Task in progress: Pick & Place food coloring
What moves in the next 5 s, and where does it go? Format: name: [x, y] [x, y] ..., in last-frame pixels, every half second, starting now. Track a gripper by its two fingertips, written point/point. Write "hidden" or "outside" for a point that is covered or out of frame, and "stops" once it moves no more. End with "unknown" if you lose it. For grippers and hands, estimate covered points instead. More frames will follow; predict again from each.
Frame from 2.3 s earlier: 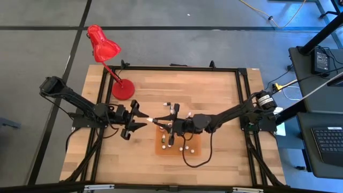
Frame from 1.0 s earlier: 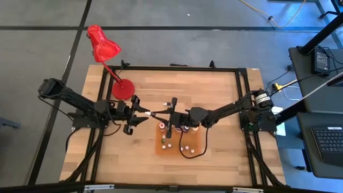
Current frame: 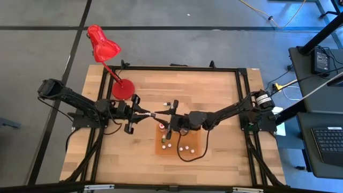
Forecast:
small white-capped food coloring bottle: [151, 114] [157, 125] [163, 136] [169, 147] [170, 148] stops
robot's left gripper: [150, 113]/[149, 115] [161, 126]/[160, 128] [170, 142]/[170, 144] [175, 145]/[175, 147] [174, 147]/[174, 149] [173, 148]/[173, 151] [174, 148]/[173, 151] [173, 150]/[172, 153] [173, 150]/[172, 153] [171, 149]/[169, 154] [163, 120]/[162, 125]
robot's right gripper: [153, 118]/[155, 113] [177, 128]/[179, 120] [189, 133]/[191, 125] [191, 135]/[193, 127] [192, 135]/[194, 127] [192, 135]/[194, 127] [192, 135]/[194, 127] [192, 135]/[194, 127] [192, 137]/[194, 129] [192, 137]/[194, 129] [197, 130]/[198, 122]

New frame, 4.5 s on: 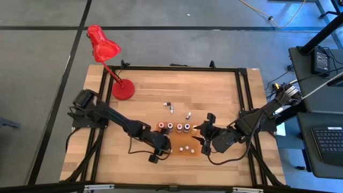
robot's left gripper: [171, 149]/[169, 154] [163, 120]/[162, 125] [164, 100]/[163, 105] [167, 97]/[167, 101] [168, 99]/[168, 103] [170, 103]/[169, 107] [169, 98]/[169, 101] [168, 99]/[169, 104] [168, 99]/[168, 104] [166, 101]/[166, 107] [167, 103]/[167, 108]
robot's right gripper: [192, 137]/[194, 129] [197, 130]/[198, 122] [191, 111]/[192, 103] [187, 99]/[189, 92] [187, 99]/[189, 92] [188, 99]/[190, 92] [189, 96]/[191, 89] [189, 93]/[191, 87] stops

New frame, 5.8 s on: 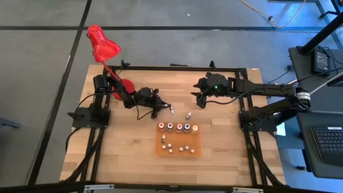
black food coloring bottle: [167, 105] [168, 104] [167, 106] [166, 117] hidden [162, 143] [162, 143] [162, 144] hidden hidden hidden
robot's left gripper: [167, 105]/[167, 107] [169, 99]/[169, 101] [168, 104]/[168, 106] [165, 119]/[164, 121] [164, 129]/[162, 129] [163, 140]/[161, 139] [164, 140]/[162, 139] [163, 143]/[161, 141] [162, 141]/[160, 140] stops
robot's right gripper: [191, 93]/[193, 86] [191, 93]/[193, 86] [190, 93]/[193, 86] [196, 97]/[199, 91] [195, 99]/[198, 93] [195, 99]/[198, 94] [195, 100]/[198, 94] stops

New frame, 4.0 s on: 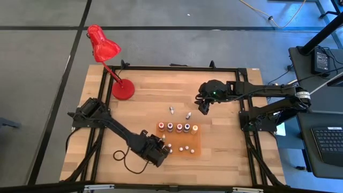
robot's left gripper: [162, 141]/[160, 140] [163, 140]/[161, 139] [164, 141]/[160, 138] [168, 137]/[164, 136] [163, 105]/[161, 110] [164, 92]/[162, 97] [161, 93]/[160, 98] [168, 100]/[166, 102] [170, 99]/[167, 105] [171, 99]/[167, 106] [173, 107]/[168, 112]
robot's right gripper: [195, 102]/[197, 97] [195, 102]/[197, 97] [195, 102]/[197, 97] [195, 102]/[197, 97] [191, 100]/[193, 94] [182, 101]/[183, 94] [181, 100]/[183, 95] [182, 97]/[185, 92] stops

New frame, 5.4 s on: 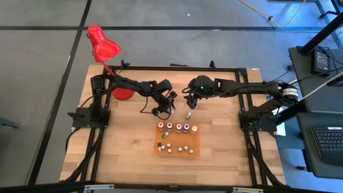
gray food coloring bottle: [172, 110] [172, 110] [171, 109] [171, 115] [171, 121] [172, 130] [174, 139] [174, 141] stops
robot's left gripper: [175, 110]/[170, 114] [173, 110]/[170, 114] [172, 110]/[171, 112] [174, 103]/[173, 105] [174, 106]/[173, 109] [173, 129]/[172, 133] [175, 137]/[175, 141] [175, 140]/[174, 143] [175, 141]/[174, 145] [176, 138]/[175, 141] [175, 138]/[175, 142]
robot's right gripper: [184, 97]/[187, 92] [184, 97]/[188, 93] [184, 97]/[188, 93] [184, 97]/[187, 92] [186, 91]/[189, 85] [186, 94]/[188, 87] [188, 110]/[190, 103] [188, 113]/[190, 105] stops

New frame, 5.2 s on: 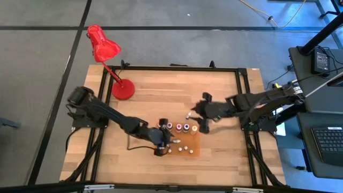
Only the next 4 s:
robot's left gripper: [174, 137]/[174, 142] [152, 125]/[151, 130] [146, 113]/[145, 117] [140, 109]/[139, 113] [139, 108]/[138, 113] stops
robot's right gripper: [190, 117]/[191, 110] [203, 129]/[204, 122] [207, 123]/[206, 116] [212, 120]/[211, 113] [212, 120]/[211, 113] [211, 115]/[212, 108] [209, 108]/[211, 102] [200, 111]/[200, 104] [196, 110]/[196, 101]

